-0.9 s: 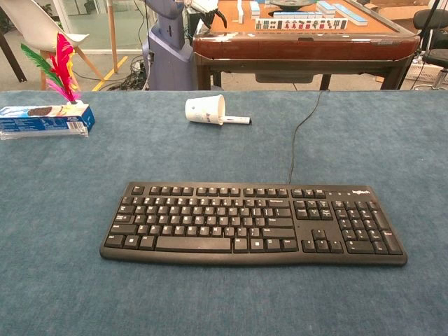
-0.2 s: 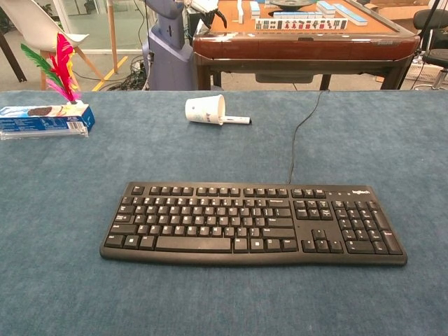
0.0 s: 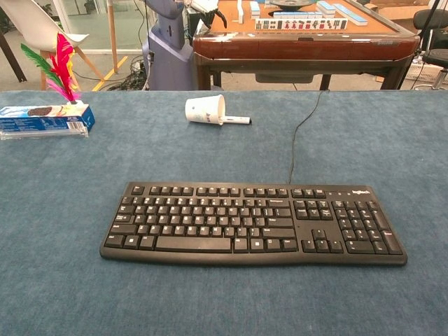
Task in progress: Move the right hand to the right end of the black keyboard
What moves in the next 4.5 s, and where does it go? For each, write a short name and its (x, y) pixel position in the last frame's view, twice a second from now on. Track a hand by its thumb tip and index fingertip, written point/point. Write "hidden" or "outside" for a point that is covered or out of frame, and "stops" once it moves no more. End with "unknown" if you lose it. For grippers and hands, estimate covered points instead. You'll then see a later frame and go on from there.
right robot hand: outside (447, 162)/(426, 171) (416, 191)/(390, 200) (400, 214)/(378, 224) (396, 219)/(375, 230) (395, 218)/(374, 230) (416, 184)/(390, 198) (447, 136)/(416, 154) outside outside

